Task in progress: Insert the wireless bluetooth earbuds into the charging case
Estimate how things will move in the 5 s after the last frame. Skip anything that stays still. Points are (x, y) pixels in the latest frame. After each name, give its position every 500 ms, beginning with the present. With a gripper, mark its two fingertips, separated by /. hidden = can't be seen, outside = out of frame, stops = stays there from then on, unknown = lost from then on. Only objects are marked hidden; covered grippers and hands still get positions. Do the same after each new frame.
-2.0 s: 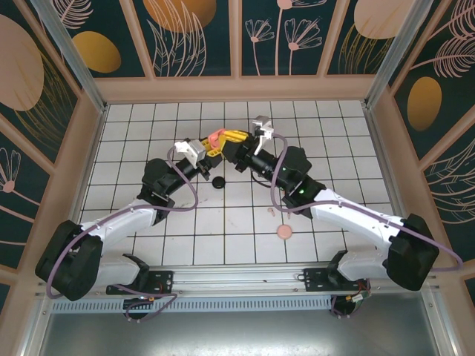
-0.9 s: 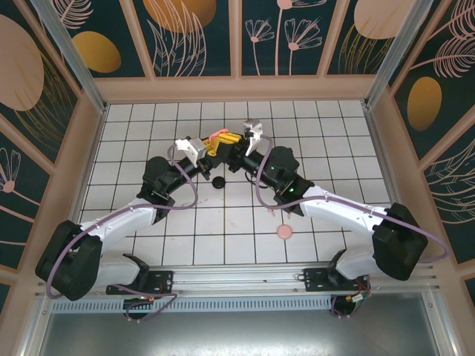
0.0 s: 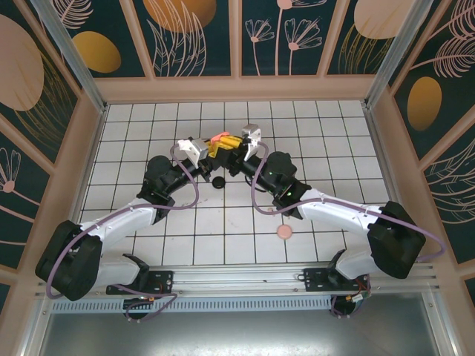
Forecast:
coral rectangular charging case: (220, 140) (221, 139) (218, 141) (210, 137) (213, 141) (215, 143) stops
robot's left gripper: (223, 144)/(226, 148) (223, 144)/(226, 148) (220, 144)/(224, 148) (213, 140)/(217, 144) (216, 147)/(220, 150) (217, 146)/(221, 150) (218, 146)/(221, 150) stops
robot's right gripper: (216, 143)/(222, 139) (213, 140)/(227, 133) (252, 123)/(267, 122) (277, 162)/(294, 166) (282, 183)/(296, 181) (279, 189)/(291, 186) (281, 193)/(292, 190) (281, 193)/(290, 190) (282, 193)/(288, 191) (282, 186)/(287, 185) (255, 145)/(261, 142)

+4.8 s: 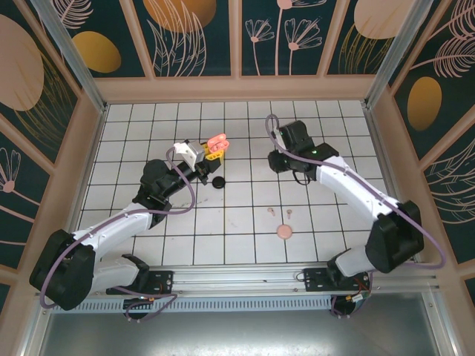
robot's right gripper: (273, 161)/(279, 159) (243, 133)/(250, 130) (233, 131)/(239, 128) (226, 133)/(231, 130) (225, 135)/(230, 132) (224, 139)/(229, 135) (223, 143)/(229, 137) (224, 143)/(233, 136) (224, 146)/(236, 136) (225, 139)/(238, 129) (234, 99)/(243, 97)

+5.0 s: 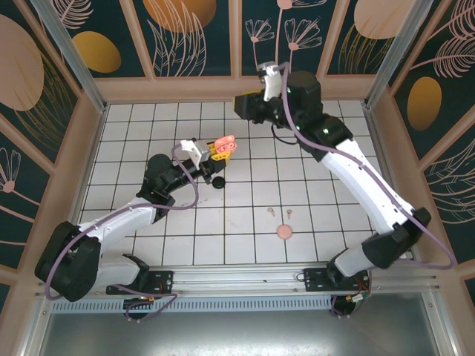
coral rectangular charging case: (225, 145) (230, 150) (234, 156) (239, 156) (247, 160) stops
robot's left gripper: (227, 147)/(230, 152) (231, 150)/(234, 154) (234, 153)/(237, 157) (239, 158)/(241, 160) (247, 161)/(250, 161) (240, 162)/(251, 162) (220, 134)/(243, 136) (190, 126)/(215, 124) (177, 128)/(203, 126) (171, 132)/(197, 129) (169, 135)/(194, 129)
robot's right gripper: (234, 100)/(243, 97) (227, 125)/(228, 125) (252, 148)/(253, 148) (286, 175)/(294, 177) (284, 172)/(297, 177) (282, 166)/(299, 172) (281, 174)/(299, 180) (272, 207)/(292, 210) (276, 224)/(297, 227) (276, 229)/(295, 230) (275, 230)/(291, 229)

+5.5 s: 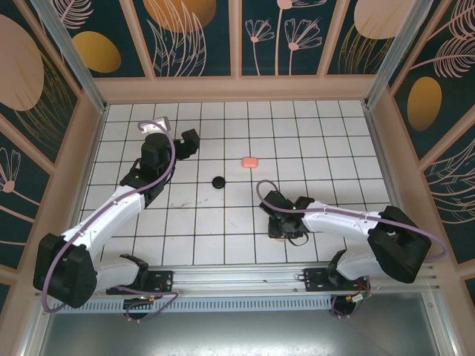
pale pink round charging case: (281, 234) hidden (240, 159) (233, 157) (232, 154) (233, 154) (233, 154) (236, 156) (241, 162) stops
robot's left gripper: (168, 138)/(191, 131) (188, 164)/(205, 163) (204, 162)/(214, 164) (223, 160)/(229, 162) (229, 157)/(233, 158) (232, 156)/(234, 156) (233, 155)/(235, 156) (234, 160)/(236, 161) (239, 165)/(240, 166) stops
robot's right gripper: (275, 231)/(286, 231) (248, 184)/(258, 187) (238, 152)/(245, 159) (232, 150)/(237, 158) (231, 148)/(236, 156) (231, 147)/(236, 155) (233, 138)/(242, 153) (255, 140)/(269, 146) (248, 164)/(260, 160) (244, 163)/(255, 159) (260, 161)/(268, 160)

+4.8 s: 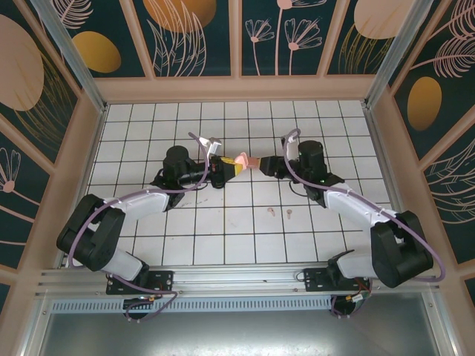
pale pink round charging case: (241, 161) (242, 158) (242, 155) (242, 156) (242, 157) (243, 157) (243, 156) (246, 144) (248, 134) (245, 140) (243, 146)
robot's left gripper: (240, 164)/(241, 166) (240, 162)/(242, 163) (241, 158)/(242, 160) (241, 159)/(242, 161) (242, 160)/(243, 162) (242, 160)/(243, 162) (242, 159)/(243, 161) (238, 156)/(243, 162) (227, 142)/(235, 152) (238, 145)/(241, 153) (240, 145)/(242, 152)
robot's right gripper: (259, 161)/(269, 160) (256, 158)/(262, 157) (250, 160)/(254, 158) (249, 158)/(252, 157) (249, 155)/(252, 155) (249, 155)/(251, 155) (250, 155)/(250, 155) (251, 146)/(251, 145) (261, 130)/(261, 130) (263, 136)/(263, 136) (252, 141)/(252, 141)

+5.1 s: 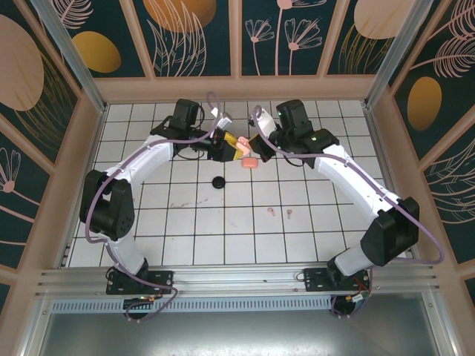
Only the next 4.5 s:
pale pink round charging case: (243, 147) (240, 147) (240, 146) (235, 150) (219, 149) (216, 144) (212, 138) stops
robot's left gripper: (240, 145)/(242, 153) (240, 148)/(241, 154) (241, 152)/(241, 154) (237, 157)/(238, 160) (220, 153)/(222, 155) (214, 143)/(217, 146) stops
robot's right gripper: (250, 143)/(250, 143) (246, 144)/(246, 144) (246, 143)/(246, 143) (254, 146)/(266, 138) (265, 194)/(278, 191) (267, 206)/(278, 203) (267, 212)/(276, 209) (265, 208)/(273, 206) stops

